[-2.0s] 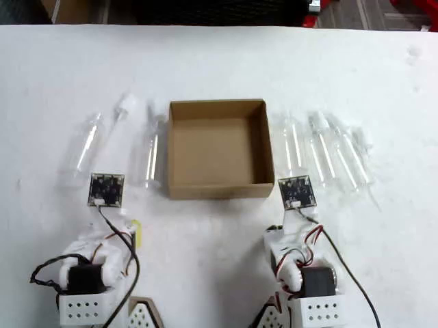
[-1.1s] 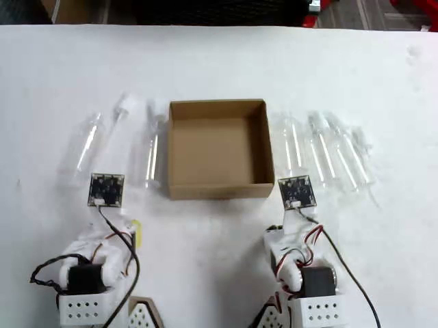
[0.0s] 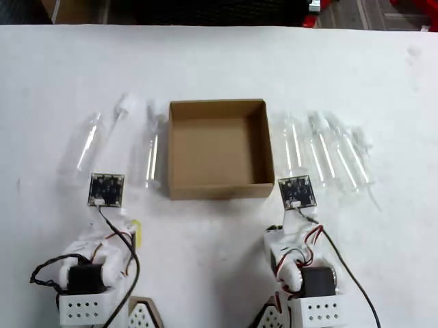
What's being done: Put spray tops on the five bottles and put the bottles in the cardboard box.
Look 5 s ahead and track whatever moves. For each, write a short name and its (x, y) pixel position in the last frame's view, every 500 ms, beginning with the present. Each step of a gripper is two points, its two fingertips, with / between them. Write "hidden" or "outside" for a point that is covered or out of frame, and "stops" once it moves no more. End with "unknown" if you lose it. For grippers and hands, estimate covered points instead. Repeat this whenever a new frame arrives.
right gripper: (281, 226)/(285, 226) (281, 226)/(285, 226) (281, 226)/(285, 226) (281, 226)/(285, 226) (281, 226)/(285, 226) (281, 226)/(285, 226) (281, 226)/(285, 226) (281, 226)/(285, 226) (281, 226)/(285, 226) (277, 220)/(282, 220) (277, 180)/(282, 180)

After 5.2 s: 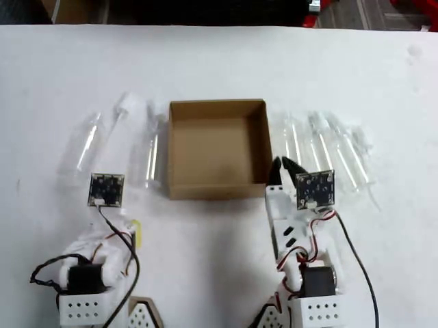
left gripper: (123, 232)/(130, 232) (110, 216)/(118, 214) (88, 198)/(96, 195) (44, 192)/(52, 188) (29, 189)/(48, 186) (37, 175)/(67, 179) (54, 149)/(83, 158) (68, 118)/(96, 125) (79, 104)/(106, 107) (83, 113)/(109, 115) (85, 120)/(109, 123)
right gripper: (278, 156)/(283, 156) (277, 164)/(282, 164) (276, 169)/(281, 170) (281, 169)/(285, 170) stops

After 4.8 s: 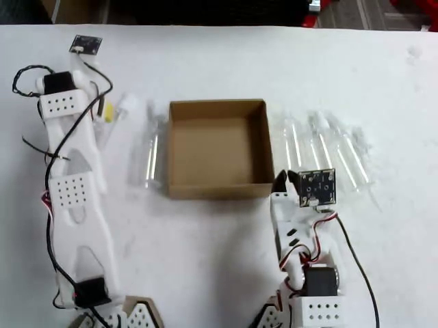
clear plastic bottle: (85, 147) (86, 147) (87, 147) (84, 137) (76, 121) (85, 130) (117, 140) (155, 125) (171, 116) (187, 107) (187, 118)
left gripper: (83, 120)/(108, 122) (87, 121)/(110, 125) (91, 121)/(110, 127) (88, 105)/(101, 110) (73, 79)/(87, 82) (78, 79)/(94, 79) (109, 83)/(124, 83) (146, 79)/(159, 79) (164, 70)/(176, 71) (183, 62)/(194, 63) (188, 77)/(198, 79)

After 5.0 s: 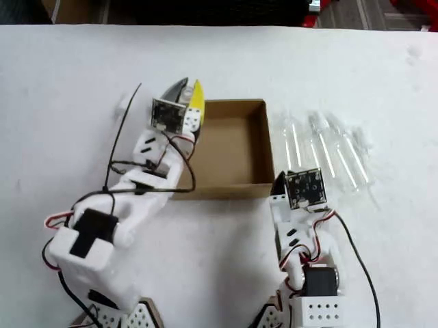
left gripper: (188, 77)/(198, 79) (188, 77)/(198, 79) (186, 70)/(197, 71) (182, 60)/(195, 61) (154, 76)/(170, 75) (112, 128)/(130, 126) (110, 149)/(128, 147) (117, 162)/(135, 160) (122, 163)/(139, 162) (125, 154)/(143, 154) (136, 137)/(154, 137)

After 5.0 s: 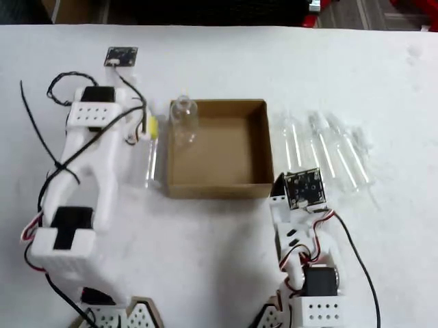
clear plastic bottle: (154, 152) (146, 154) (151, 160) (154, 161) (152, 161) (152, 161) (151, 161) (150, 161) (146, 153) (154, 148) (157, 159)
left gripper: (136, 137)/(154, 137) (138, 141)/(157, 141) (138, 137)/(157, 137) (140, 133)/(160, 132) (140, 136)/(160, 136) (140, 136)/(160, 134) (140, 136)/(161, 133) (141, 136)/(155, 134) (138, 124)/(149, 123) (144, 112)/(156, 112) (146, 112)/(160, 113)

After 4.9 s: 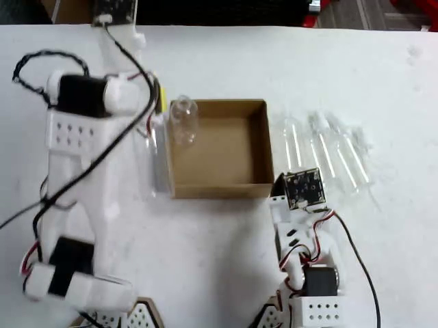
clear plastic bottle: (158, 154) (155, 179) (185, 168) (193, 154) (192, 159) (190, 154) (190, 153) (191, 160) (189, 164) (191, 167) (191, 167)
left gripper: (147, 109)/(161, 110) (142, 126)/(157, 125) (166, 120)/(184, 121) (182, 117)/(198, 120) (181, 125)/(197, 128) (180, 120)/(196, 123) (180, 120)/(196, 124) (184, 130)/(200, 134) (185, 137)/(200, 142) (186, 141)/(216, 153) (176, 137)/(215, 150)

